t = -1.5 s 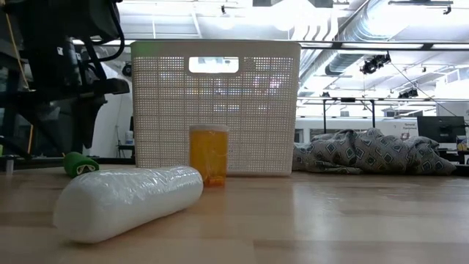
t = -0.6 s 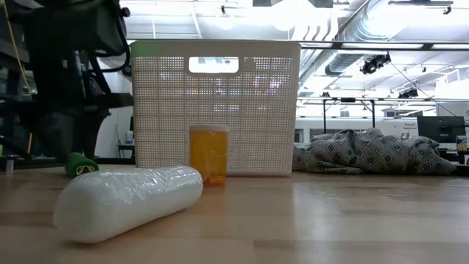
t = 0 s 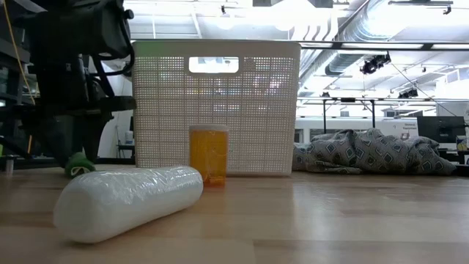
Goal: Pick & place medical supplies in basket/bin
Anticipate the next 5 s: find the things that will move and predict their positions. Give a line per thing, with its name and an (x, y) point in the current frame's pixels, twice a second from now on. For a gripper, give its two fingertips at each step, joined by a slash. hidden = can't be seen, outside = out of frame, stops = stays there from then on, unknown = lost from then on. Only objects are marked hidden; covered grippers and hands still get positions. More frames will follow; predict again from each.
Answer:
green bandage roll: (79, 166) (63, 165) (48, 164) (43, 157) (49, 131) (58, 95) (73, 44) (105, 3) hidden hidden hidden
robot's left gripper: (58, 163)/(89, 160) (39, 166)/(73, 165) (41, 165)/(60, 164) (36, 160)/(56, 158) (47, 137)/(66, 134) (58, 101)/(76, 96) (61, 47)/(79, 38) outside outside outside outside
robot's right gripper: outside outside outside outside outside outside outside outside (258, 2)/outside (270, 20)/(274, 15) (280, 39)/(283, 36)

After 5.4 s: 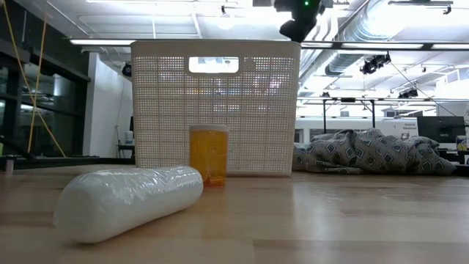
green bandage roll: hidden hidden hidden (207, 54) (206, 78) (207, 87) (213, 98) hidden hidden hidden hidden
robot's left gripper: outside outside (197, 11)/(204, 7) (209, 46)/(215, 43) (205, 86)/(211, 84) (209, 88)/(215, 86) (217, 87)/(224, 85) (225, 105)/(232, 103) (227, 119)/(234, 117) (226, 124)/(234, 122) (225, 124)/(235, 122)
robot's right gripper: (293, 51)/(296, 47) (300, 61)/(302, 59) (314, 64)/(316, 62) stops

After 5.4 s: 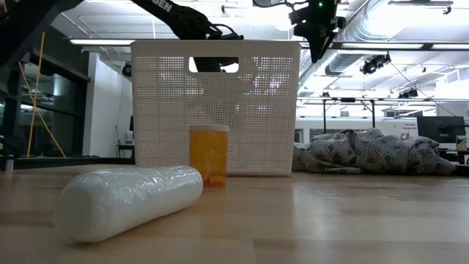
robot's left gripper: (225, 124)/(235, 122) (225, 124)/(235, 122) (226, 124)/(237, 121) (230, 123)/(248, 116) (241, 103)/(259, 91) (232, 58)/(250, 50) (218, 33)/(236, 26) (204, 1)/outside outside outside outside
robot's right gripper: (315, 63)/(318, 61) (315, 63)/(318, 61) (315, 63)/(318, 61) (315, 63)/(318, 61) (315, 63)/(318, 61) (322, 64)/(324, 62) (329, 64)/(331, 62) (328, 64)/(330, 63) (327, 51)/(329, 50) (323, 30)/(327, 31) outside/(320, 3)

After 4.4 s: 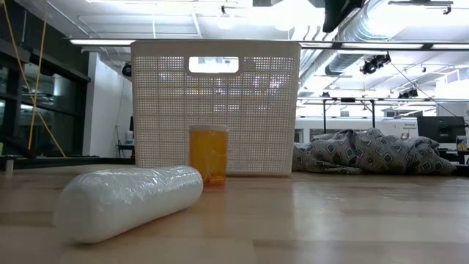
robot's right gripper: (324, 34)/(327, 35) (320, 7)/(322, 11) outside outside outside outside outside stops

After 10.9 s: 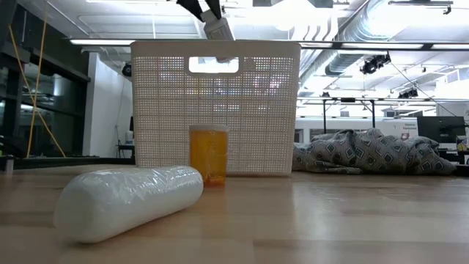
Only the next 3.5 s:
white plastic bottle: (219, 37) (233, 63) (236, 101) (240, 127) hidden hidden hidden hidden
robot's left gripper: (204, 16)/(220, 12) (219, 39)/(235, 36) (223, 79)/(239, 76) (232, 106)/(248, 104) (234, 119)/(252, 118) (235, 119)/(252, 118) (229, 116)/(247, 114) (225, 72)/(241, 69)

